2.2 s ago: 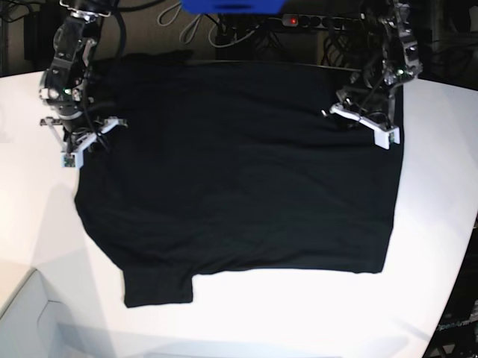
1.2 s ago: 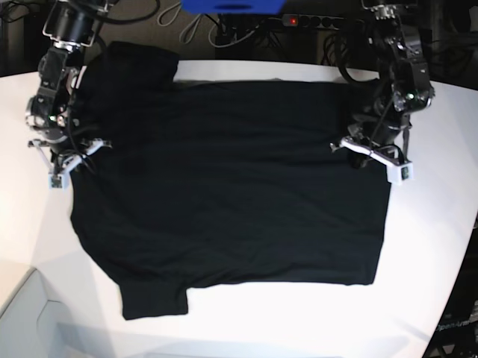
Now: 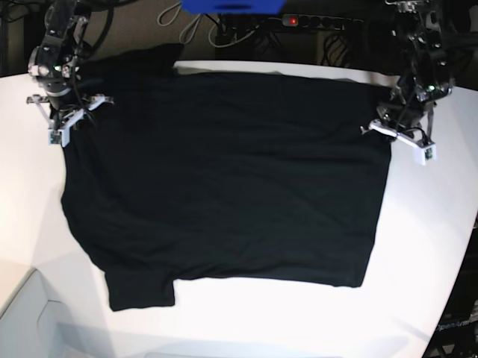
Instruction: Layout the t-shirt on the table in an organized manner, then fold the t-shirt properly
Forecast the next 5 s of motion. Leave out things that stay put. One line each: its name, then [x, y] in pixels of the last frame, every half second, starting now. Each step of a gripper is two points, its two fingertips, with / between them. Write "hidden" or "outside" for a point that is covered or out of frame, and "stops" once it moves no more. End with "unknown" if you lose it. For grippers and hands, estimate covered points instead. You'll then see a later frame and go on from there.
black t-shirt: [217, 177] [217, 177] [217, 177] [217, 177] [217, 177] [217, 177] [217, 177] [217, 177] [216, 173] [213, 176] [212, 190]
robot's left gripper: [382, 143]/[381, 143] [401, 124]/[391, 125] [430, 102]/[400, 108] [404, 104]/[375, 108] [397, 103]/[368, 105] [379, 106]/[372, 106] [374, 106]/[372, 106] [374, 106]/[372, 106] [372, 96]/[371, 96] [381, 128]/[379, 128] [383, 146]/[382, 145]
robot's right gripper: [80, 129]/[79, 128] [75, 129]/[72, 129] [102, 95]/[80, 96] [97, 87]/[75, 89] [97, 84]/[76, 85] [90, 81]/[68, 82] [98, 72]/[76, 71] [90, 77]/[89, 77] [80, 88]/[78, 88] [77, 113]/[75, 113] [70, 142]/[68, 142]

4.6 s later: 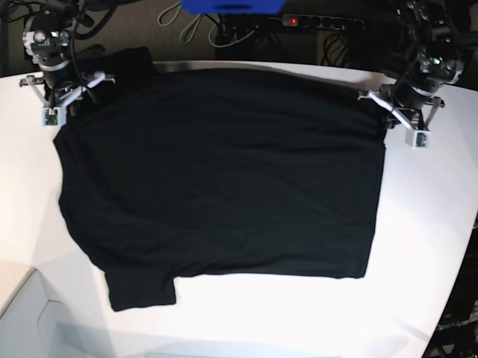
black t-shirt: [213, 177] [211, 193] [209, 203] [208, 207] [208, 210] stops
robot's left gripper: [381, 128]/[380, 128] [384, 152]/[383, 152] [384, 180]/[383, 180] [371, 188]/[370, 188] [373, 200]/[372, 200] [374, 209]/[373, 209] [371, 206]/[370, 206] [376, 199]/[354, 205] [395, 180]/[371, 192] [392, 163]/[366, 166] [389, 177]/[362, 179]
robot's right gripper: [77, 115]/[75, 115] [70, 146]/[68, 146] [73, 160]/[71, 160] [81, 165]/[79, 165] [80, 175]/[78, 175] [79, 182]/[77, 182] [84, 179]/[82, 179] [74, 187]/[60, 184] [54, 152]/[41, 148] [57, 154]/[44, 149] [58, 154]/[44, 149]

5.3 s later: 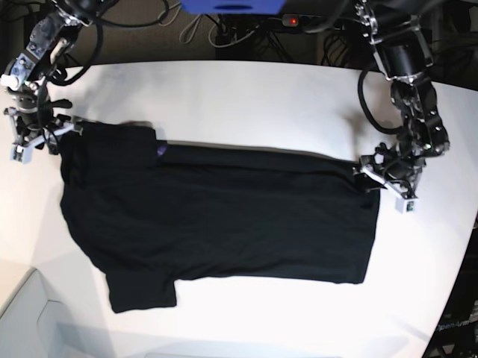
robot's left gripper: [375, 184]/[356, 186] [385, 195]/[355, 195] [407, 171]/[379, 178] [397, 174]/[370, 180] [386, 182]/[374, 185] [371, 184]/[369, 185] stops
robot's right gripper: [57, 154]/[43, 149] [57, 154]/[43, 149] [57, 154]/[43, 150] [57, 155]/[44, 151] [57, 155]/[43, 151] [56, 155]/[42, 151] [55, 146]/[39, 141] [68, 143]/[50, 138] [67, 153]/[50, 148] [77, 156]/[61, 153] [73, 151]/[65, 149]

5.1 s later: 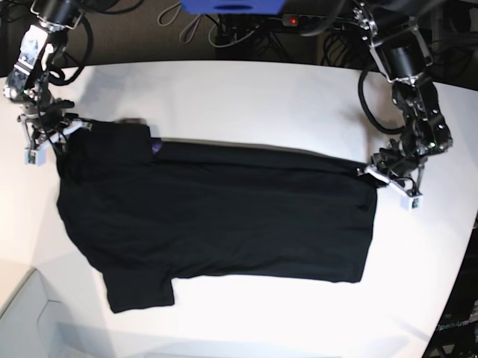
black t-shirt: [204, 211] [202, 209] [202, 208] [208, 197] [213, 189] [216, 189] [219, 190] [222, 184] [227, 168] [232, 156] [232, 155]
robot's left gripper: [372, 184]/[370, 184] [372, 184]/[370, 184] [372, 183]/[370, 184] [384, 159]/[382, 159] [404, 193]/[401, 193] [412, 190]/[410, 190] [412, 186]/[410, 186] [414, 165]/[412, 165] [410, 133]/[408, 133] [405, 115]/[403, 115] [405, 116]/[402, 116]
robot's right gripper: [73, 151]/[64, 149] [57, 147]/[49, 144] [56, 143]/[54, 143] [52, 127]/[50, 127] [48, 151]/[46, 151] [68, 130]/[66, 130] [64, 138]/[62, 139] [60, 135]/[58, 136] [73, 96]/[71, 97] [78, 83]/[76, 83] [78, 83]/[76, 83]

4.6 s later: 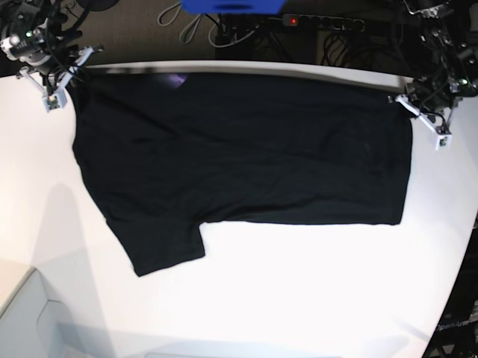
robot's left gripper: [405, 115]/[403, 115] [405, 116]/[402, 116] [435, 136]/[417, 135] [407, 139]/[388, 137] [399, 139]/[393, 138] [398, 138]/[396, 138] [412, 141]/[400, 140] [404, 131]/[395, 129] [400, 128]/[398, 128] [404, 131]/[403, 131] [409, 133]/[396, 131]
robot's right gripper: [78, 83]/[76, 83] [78, 83]/[76, 83] [75, 83]/[63, 85] stops

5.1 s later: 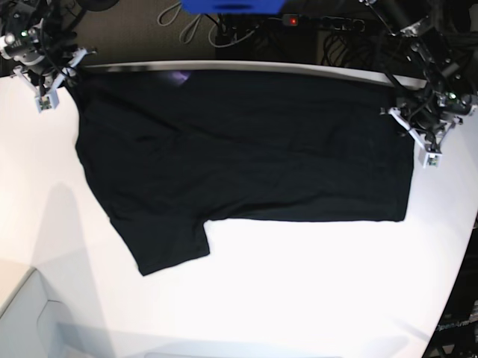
robot's left gripper: [409, 133]/[396, 131] [405, 128]/[392, 127] [399, 127]/[396, 127] [398, 127]/[397, 127] [403, 127]/[394, 126] [405, 130]/[396, 129] [400, 129]/[399, 129] [412, 131]/[411, 131] [414, 120]/[413, 120] [413, 96]/[412, 96] [418, 92]/[400, 95]

